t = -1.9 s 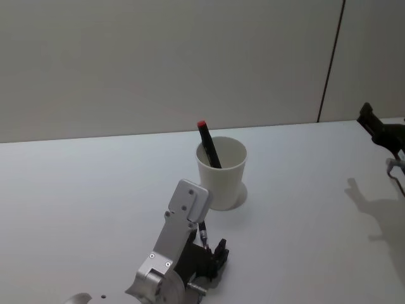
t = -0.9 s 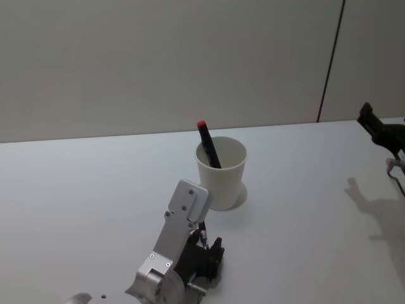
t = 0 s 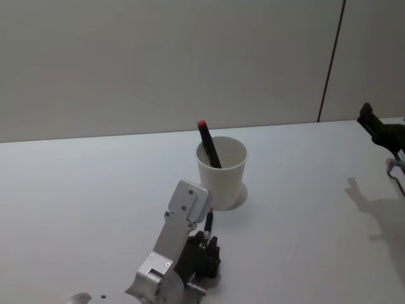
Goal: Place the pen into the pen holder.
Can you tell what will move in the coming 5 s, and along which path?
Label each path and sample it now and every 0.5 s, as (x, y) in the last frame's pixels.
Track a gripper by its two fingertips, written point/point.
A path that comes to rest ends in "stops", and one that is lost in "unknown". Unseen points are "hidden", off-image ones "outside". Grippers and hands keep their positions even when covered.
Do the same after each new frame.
black and silver pen: (206, 242) (207, 240) (207, 240) (207, 240) (195, 229) (154, 205) (97, 181) (72, 150) (95, 113) (136, 79) (179, 47)
robot's left gripper: (200, 241)/(210, 246) (201, 242)/(208, 245) (201, 242)/(208, 245) (201, 242)/(208, 245) (200, 236)/(206, 239) (157, 203)/(163, 206) (84, 183)/(91, 186) (64, 147)/(71, 149) (93, 107)/(101, 110) (134, 74)/(141, 78) (180, 42)/(186, 46)

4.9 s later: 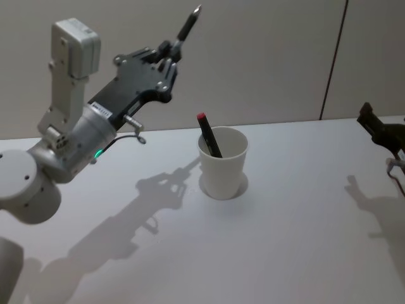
black and silver pen: (171, 54) (213, 22) hidden hidden hidden hidden hidden hidden hidden hidden hidden
robot's left gripper: (170, 48)/(177, 52) (214, 17)/(220, 22) outside outside outside outside outside stops
robot's right gripper: (366, 106)/outside (354, 95)/(395, 102) (332, 71)/(367, 80) (322, 34)/(348, 46) (325, 19)/(344, 32) (329, 26)/(357, 36) (319, 9)/(354, 19) outside outside outside outside

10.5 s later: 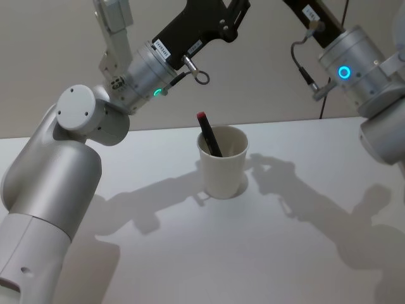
black and silver pen: hidden hidden hidden hidden (248, 1) (270, 3) (266, 30) (243, 63) (228, 80) (222, 91) (220, 105)
robot's left gripper: outside outside outside outside/(268, 2) outside/(239, 16) outside/(186, 7) outside outside outside stops
robot's right gripper: outside outside outside outside outside outside (270, 5)/(275, 5) (240, 43)/(245, 42) (221, 60)/(225, 58) (214, 72)/(219, 70) (211, 87)/(215, 85)

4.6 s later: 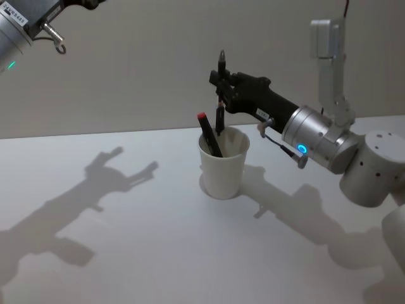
black and silver pen: (221, 93) (220, 108) (219, 140) (216, 146) stops
robot's left gripper: outside outside outside outside outside outside outside/(153, 1) (140, 31)/(183, 59) (163, 92)/(204, 113) (168, 107)/(209, 127) (168, 107)/(209, 127)
robot's right gripper: (213, 74)/(218, 72) (211, 89)/(216, 87) (206, 98)/(220, 90) (201, 100)/(228, 85) (234, 75)/(268, 57) (291, 58)/(331, 41) (311, 62)/(353, 45) (310, 100)/(352, 85) (311, 134)/(354, 120) (311, 140)/(354, 127) (311, 140)/(354, 127)

